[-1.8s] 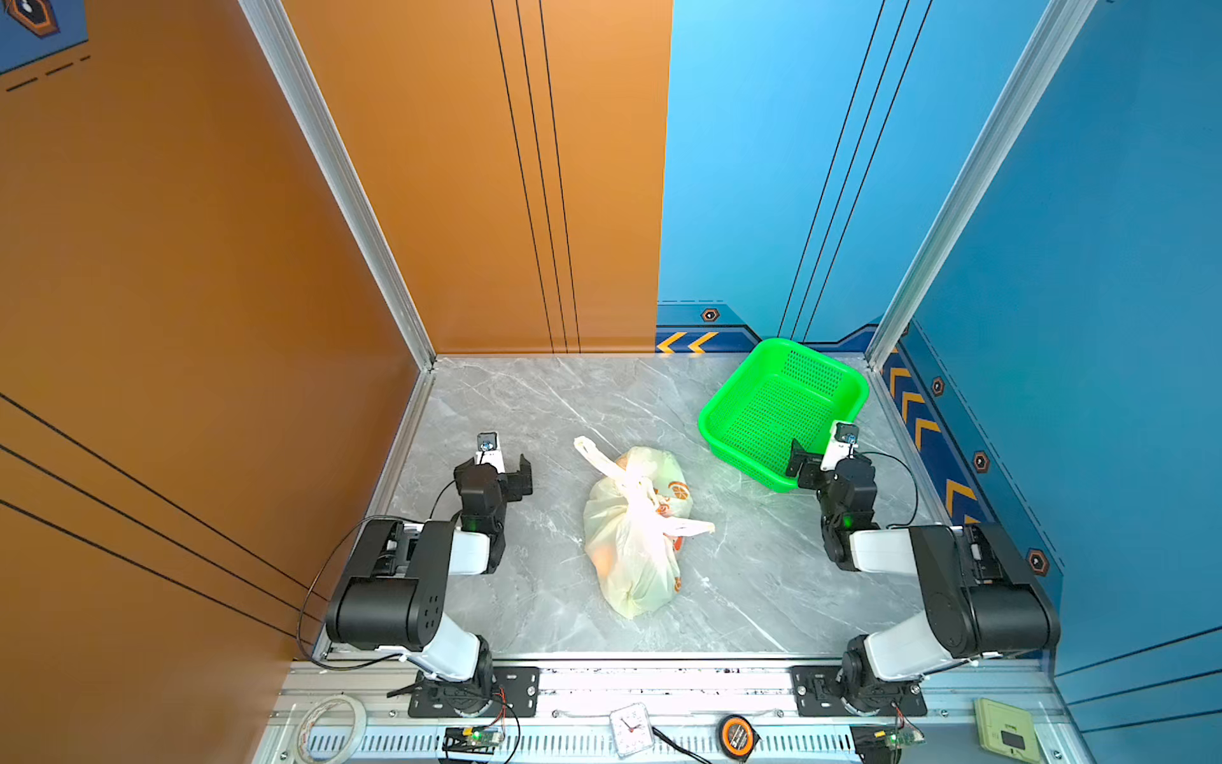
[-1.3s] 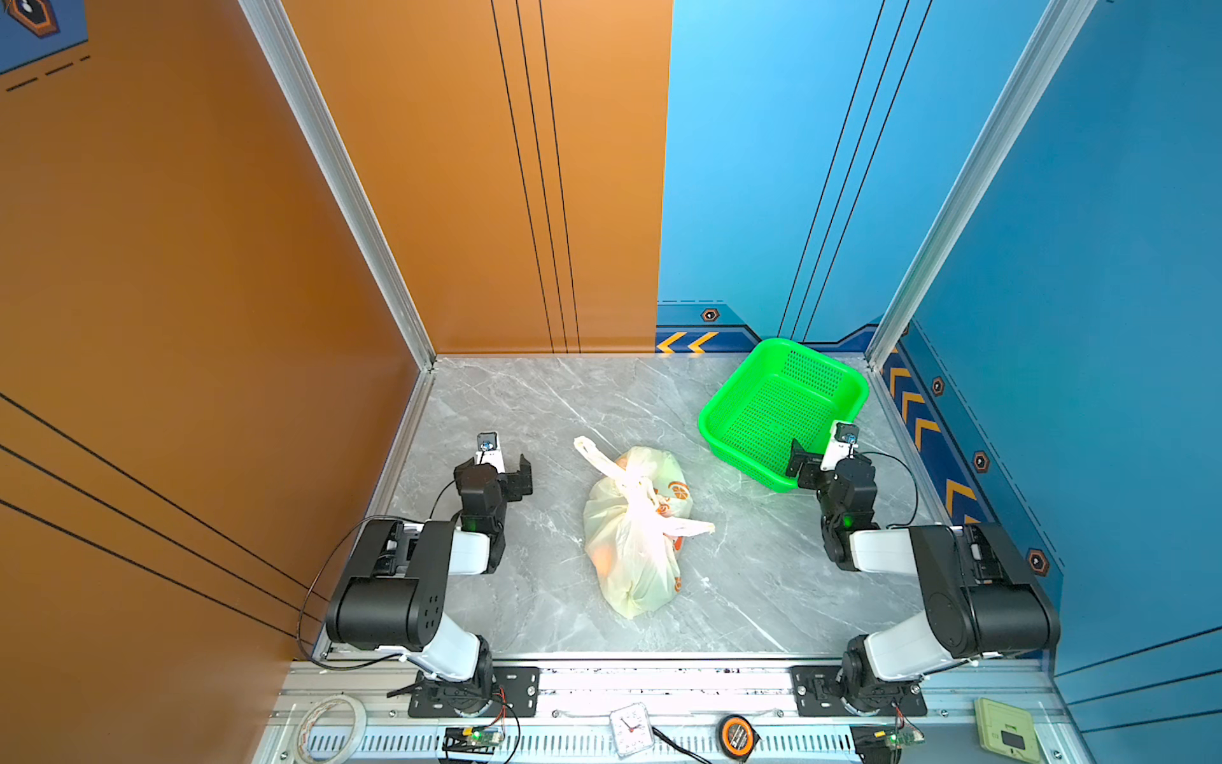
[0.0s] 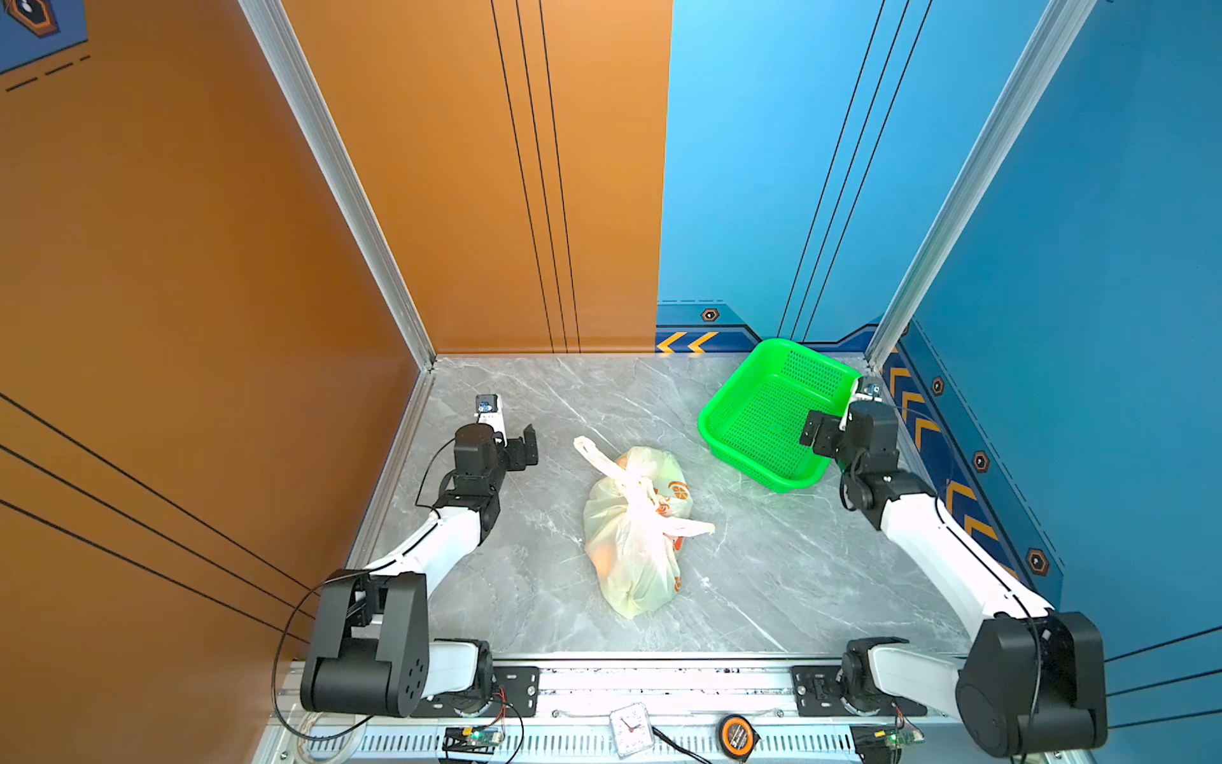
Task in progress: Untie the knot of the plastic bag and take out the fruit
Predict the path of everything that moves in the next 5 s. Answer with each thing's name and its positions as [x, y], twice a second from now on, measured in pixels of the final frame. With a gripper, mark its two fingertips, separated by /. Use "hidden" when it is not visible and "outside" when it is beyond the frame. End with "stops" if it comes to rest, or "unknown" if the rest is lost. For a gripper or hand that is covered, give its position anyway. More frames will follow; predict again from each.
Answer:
green plastic basket: [783, 413] [784, 414] [793, 419] [796, 420] [798, 422] [801, 416] [807, 411] [826, 413] [838, 414] stops
robot's left gripper: [487, 429]/[532, 428] [525, 433]/[568, 433] [528, 438]/[571, 437] [535, 435]/[577, 435] [536, 442]/[576, 440] [535, 443]/[575, 440] [537, 441]/[576, 438] [538, 440]/[577, 437] [539, 440]/[577, 437] [527, 451]/[569, 445] [583, 509]/[626, 515]
robot's right gripper: [811, 414]/[863, 427] [812, 462]/[864, 474] [845, 470]/[898, 483] [795, 405]/[847, 415] [720, 402]/[757, 407] [728, 413]/[746, 415] [741, 428]/[748, 428] [764, 428]/[771, 427] [772, 436]/[792, 434] [707, 414]/[747, 405] [659, 439]/[698, 425]

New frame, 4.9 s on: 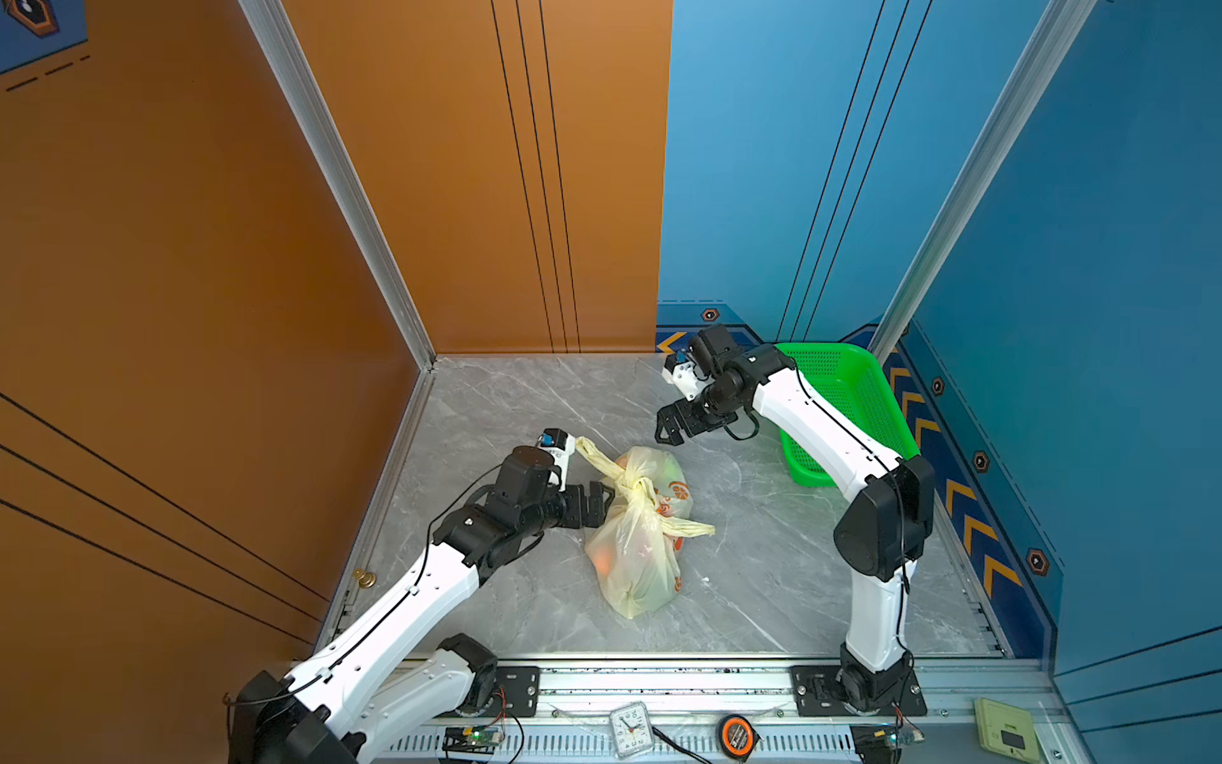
pale yellow plastic bag: [636, 529] [636, 529] [636, 529] [637, 527] [642, 520] [650, 513] stops
robot's left gripper: [571, 492]/[614, 495] [606, 560]/[654, 574] [618, 564]/[642, 570] [629, 555]/[629, 555] [615, 539]/[615, 539] [602, 511]/[602, 511] [606, 498]/[607, 498] [590, 479]/[626, 501] [608, 471]/[645, 496] [620, 470]/[650, 489] [635, 476]/[642, 480]
robot's right gripper: [659, 438]/[697, 423] [667, 444]/[707, 433] [661, 437]/[701, 429] [625, 455]/[660, 453] [657, 465]/[658, 465] [692, 494]/[693, 494] [697, 500]/[706, 502] [706, 474]/[735, 468] [686, 483]/[714, 463] [682, 487]/[705, 468] [679, 483]/[689, 475]

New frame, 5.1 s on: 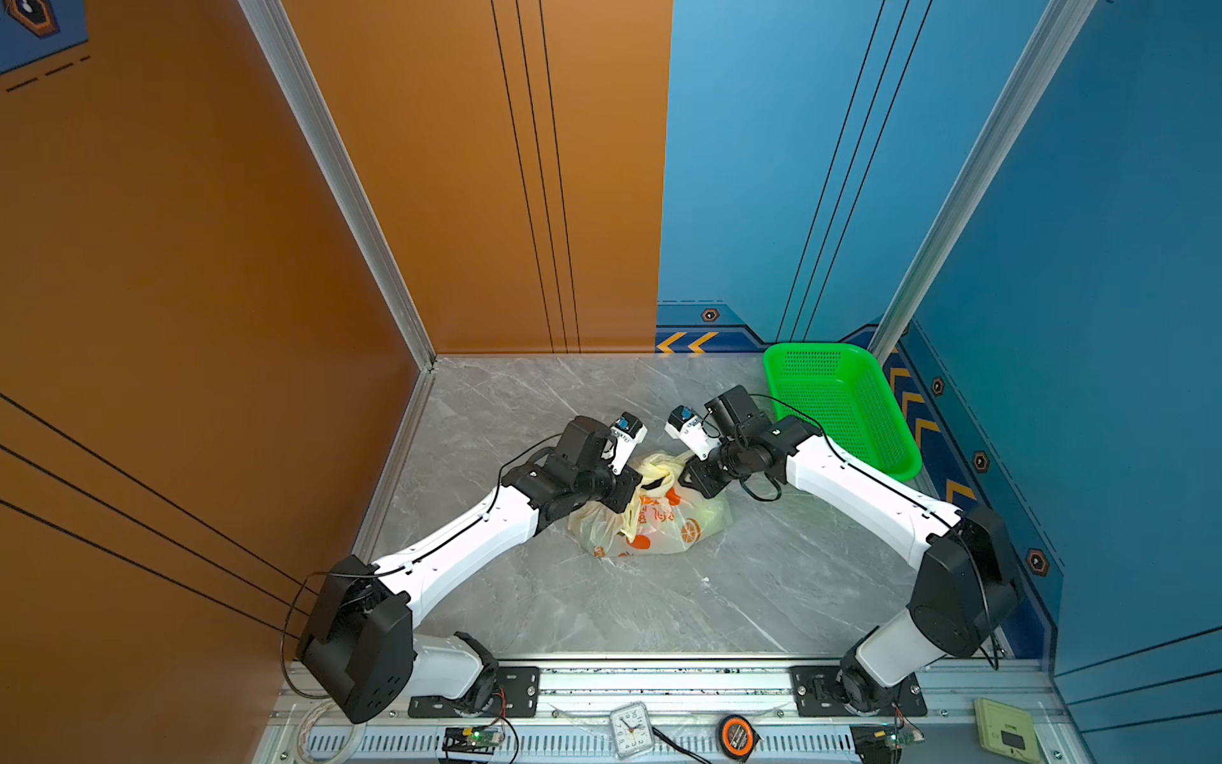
robot's left gripper: [636, 476]/[641, 479] [626, 477]/[626, 477] [593, 486]/[594, 486] [588, 485]/[588, 485] [595, 482]/[595, 482] [597, 481]/[597, 481] [572, 473]/[602, 484] [611, 430]/[654, 455] [601, 437]/[644, 461] [574, 436]/[604, 448] [588, 449]/[588, 449]
robot's right gripper: [681, 482]/[686, 477] [696, 477]/[697, 476] [741, 482]/[742, 481] [702, 465]/[734, 448] [673, 461]/[691, 446] [707, 447]/[708, 447] [738, 451]/[739, 451] [724, 449]/[725, 448] [723, 449]/[724, 448] [724, 449]/[725, 448] [724, 464]/[732, 460]

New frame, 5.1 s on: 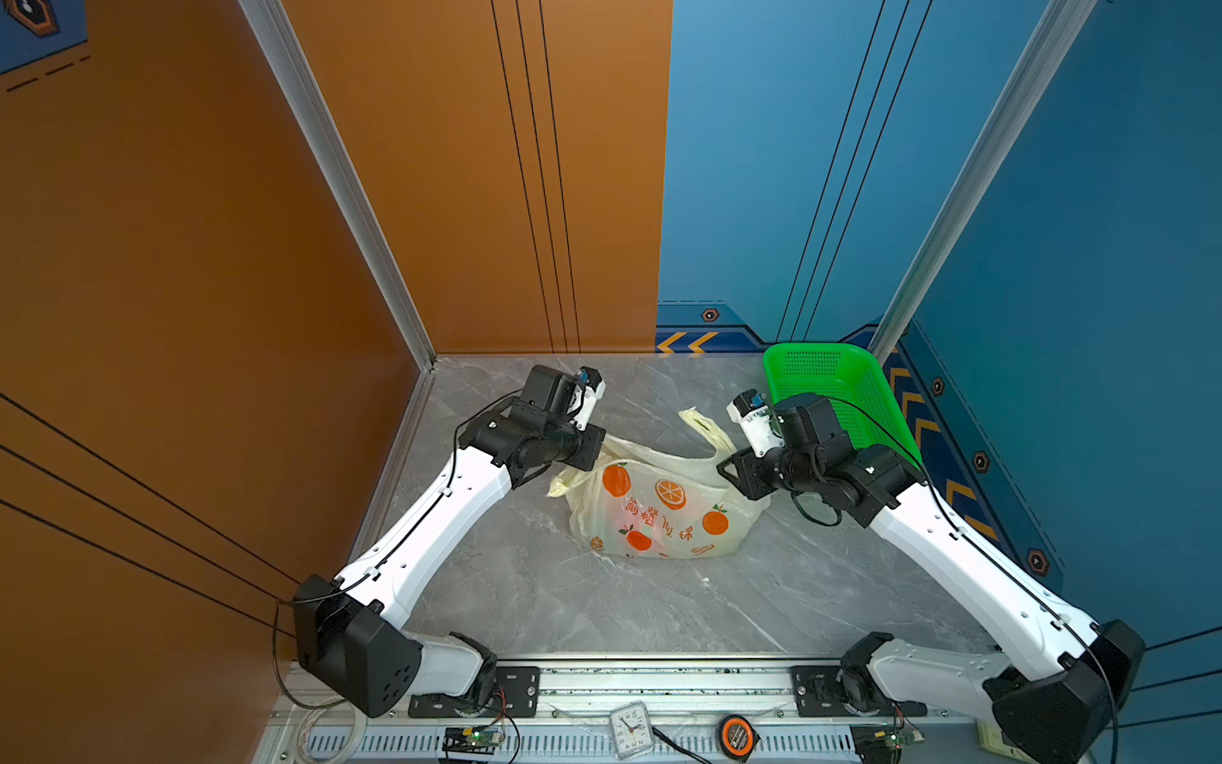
robot's left gripper: [597, 441]/[597, 441] [621, 442]/[621, 442] [623, 442]/[623, 442] [609, 439]/[653, 456] [579, 432]/[630, 441] [567, 455]/[589, 459] [559, 440]/[609, 451] [575, 437]/[622, 443] [587, 452]/[588, 452] [613, 467]/[613, 467] [615, 472]/[616, 472]
robot's right gripper: [719, 469]/[735, 461] [686, 444]/[721, 417] [657, 460]/[671, 448] [663, 439]/[663, 439] [670, 431]/[671, 430] [679, 427]/[680, 427] [679, 424]/[680, 423] [681, 422]/[682, 422] [681, 428]/[682, 427] [656, 447]/[684, 425] [635, 524]/[661, 491]

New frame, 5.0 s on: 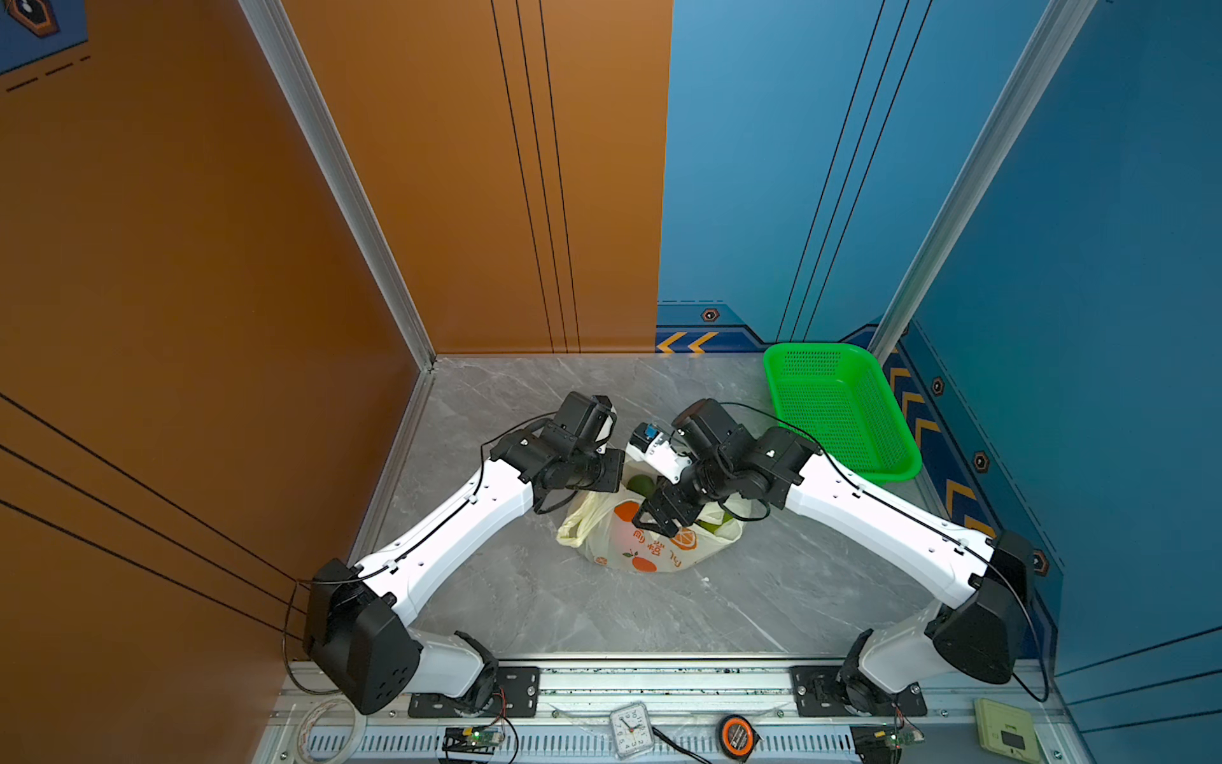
pale yellow plastic bag: [655, 514] [653, 524] [659, 541] [659, 541] [659, 539] [657, 540] [656, 542] [655, 542] [657, 541] stops
robot's left gripper: [615, 472]/[616, 472] [609, 460]/[609, 460] [615, 484]/[615, 484] [616, 487]/[616, 487] [616, 528]/[616, 528] [609, 529]/[609, 529] stops
robot's right gripper: [635, 523]/[661, 490] [638, 622]/[655, 578] [625, 565]/[655, 525] [647, 510]/[677, 487] [704, 468]/[705, 468] [677, 486]/[713, 463] [650, 540]/[684, 520] [649, 536]/[692, 502] [671, 561]/[702, 507] [692, 528]/[693, 526] [791, 509]/[792, 509]

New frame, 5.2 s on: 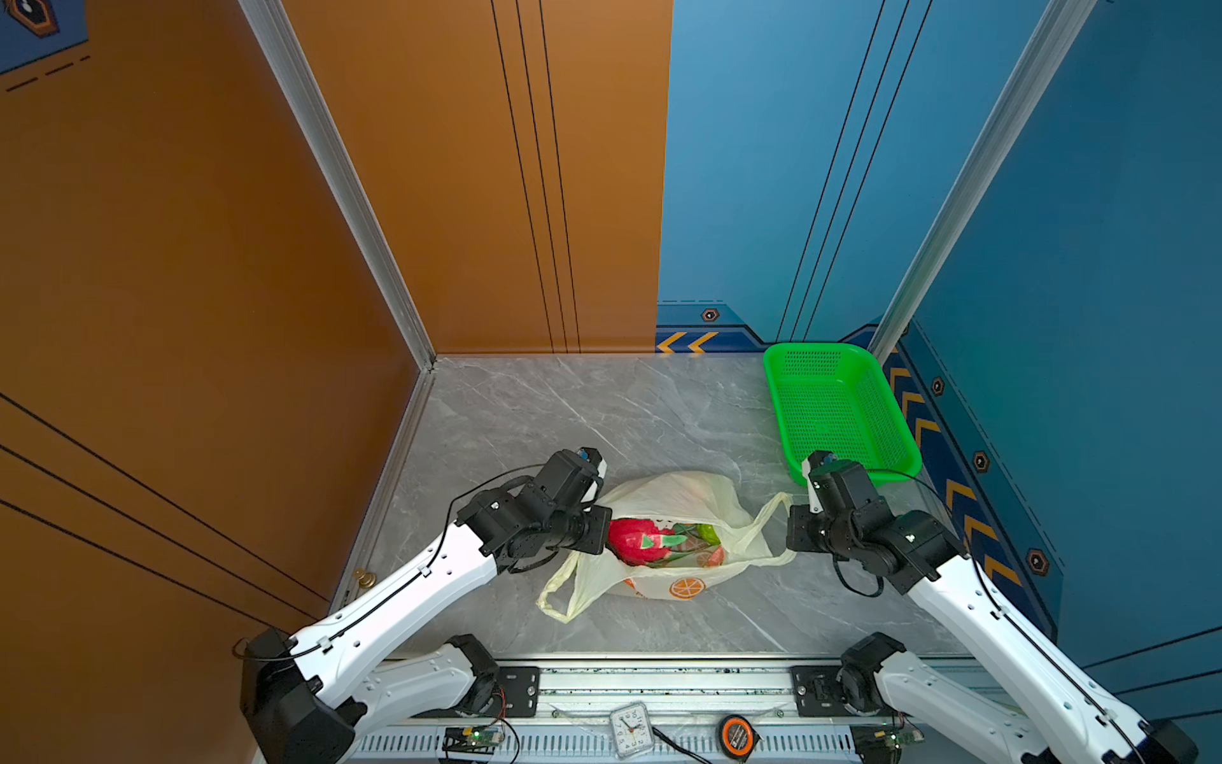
robot's right gripper: [790, 523]/[791, 523] [771, 552]/[781, 552] [771, 519]/[817, 521] [706, 523]/[754, 513] [631, 543]/[674, 530] [647, 459]/[694, 458] [628, 521]/[676, 504] [642, 575]/[690, 549] [641, 601]/[687, 575] [628, 534]/[667, 529] [624, 487]/[661, 490]

